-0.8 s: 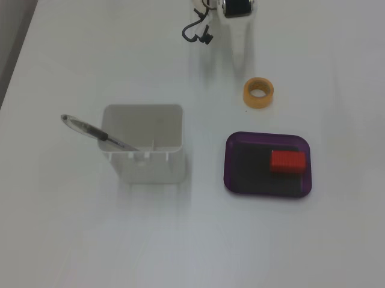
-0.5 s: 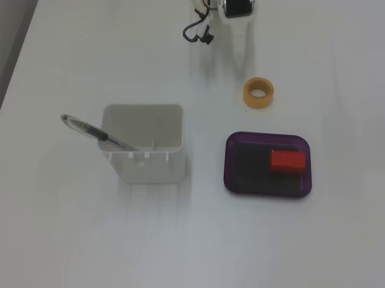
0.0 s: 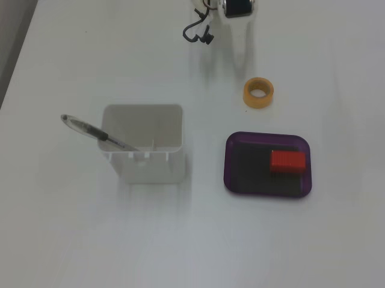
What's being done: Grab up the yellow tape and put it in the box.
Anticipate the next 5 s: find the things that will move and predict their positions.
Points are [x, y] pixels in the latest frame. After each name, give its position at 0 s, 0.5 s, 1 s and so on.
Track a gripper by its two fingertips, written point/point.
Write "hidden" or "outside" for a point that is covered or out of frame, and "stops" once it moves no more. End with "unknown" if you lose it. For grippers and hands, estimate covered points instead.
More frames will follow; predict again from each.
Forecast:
yellow tape roll: [259, 93] [259, 93] [259, 93] [256, 95] [252, 97] [251, 98] [251, 98] [251, 98] [254, 95] [260, 88] [270, 106]
gripper: [236, 66]/[236, 66] [239, 50]/[239, 50] [262, 57]/[267, 66] [267, 69]/[272, 78] [258, 72]/[262, 82] [260, 69]/[264, 78] [243, 76]/[247, 84] [239, 73]/[242, 82] [247, 75]/[251, 84] [249, 81]/[249, 81] [274, 92]/[275, 92]

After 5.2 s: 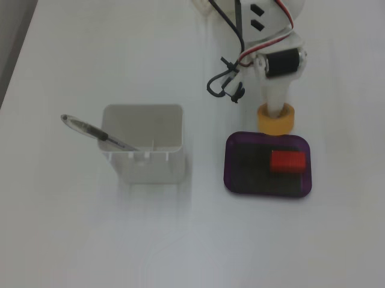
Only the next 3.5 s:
yellow tape roll: [276, 119] [267, 144] [248, 147] [250, 148] [249, 154] [249, 161] stops
gripper: [274, 112]/[274, 112] [256, 137]/[256, 137] [248, 138]/[249, 138] [249, 138]/[249, 138] [248, 137]/[251, 143] [253, 76]/[256, 81] [237, 41]/[239, 43] [236, 62]/[237, 62]

